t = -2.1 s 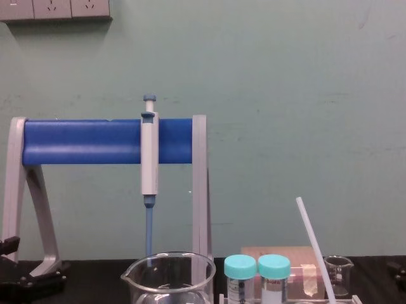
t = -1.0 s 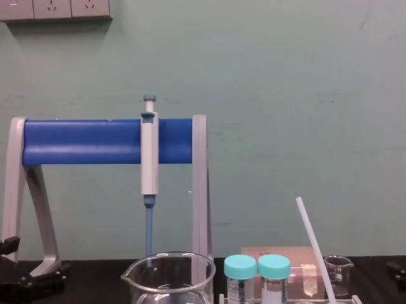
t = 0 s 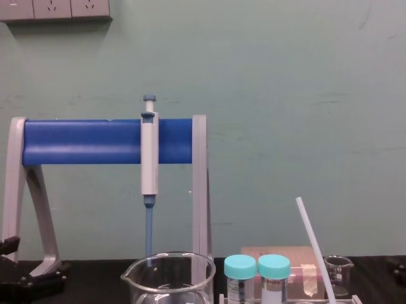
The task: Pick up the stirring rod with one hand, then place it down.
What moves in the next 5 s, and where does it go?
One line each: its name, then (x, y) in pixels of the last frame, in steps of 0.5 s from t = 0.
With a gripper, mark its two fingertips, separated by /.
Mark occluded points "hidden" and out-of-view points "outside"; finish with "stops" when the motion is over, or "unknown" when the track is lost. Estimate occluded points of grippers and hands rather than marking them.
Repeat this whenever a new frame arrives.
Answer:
right gripper: (390, 268)/(405, 260) (371, 219)/(405, 213) (327, 222)/(367, 214) (300, 233)/(338, 223) (288, 241)/(328, 230) (289, 244)/(328, 233) (288, 246)/(328, 234) (292, 244)/(322, 234) (303, 241)/(315, 236) (308, 239)/(317, 237) (308, 238)/(317, 236)

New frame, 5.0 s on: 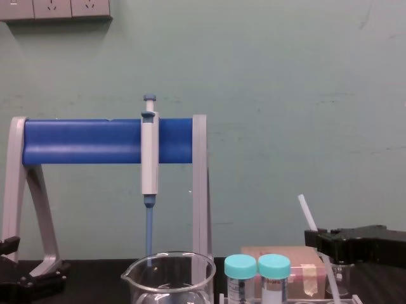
white plastic stirring rod: (331, 279) (326, 258) (327, 223) (340, 173) (353, 149) (352, 150) (350, 152) stops
right gripper: (308, 238)/(317, 236) (305, 217)/(314, 214) (309, 182)/(318, 179) (325, 133)/(334, 130) (338, 108)/(348, 105) (337, 109)/(347, 106) (335, 111)/(345, 108) stops

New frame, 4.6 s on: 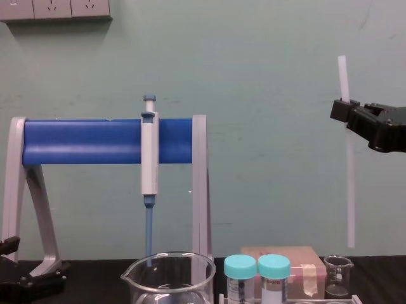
white plastic stirring rod: (350, 151) (348, 154) (343, 171) (333, 207) (329, 232) (327, 249) (325, 257) (323, 268) (322, 270) (320, 272) (317, 276)
right gripper: (334, 110)/(344, 107) (333, 112)/(343, 109) (327, 129)/(337, 127) (316, 165)/(326, 162) (311, 189)/(320, 185) (307, 206)/(317, 202) (304, 214)/(314, 210) (302, 228)/(311, 224) (300, 230)/(311, 224) (298, 233)/(312, 225) (291, 237)/(316, 223)

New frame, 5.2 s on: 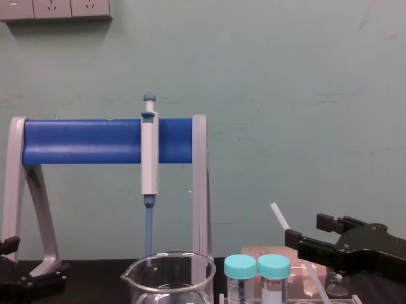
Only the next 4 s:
right gripper: (287, 238)/(319, 221) (285, 239)/(322, 219) (317, 238)/(352, 219) (350, 236)/(382, 219) (376, 235)/(405, 219) stops

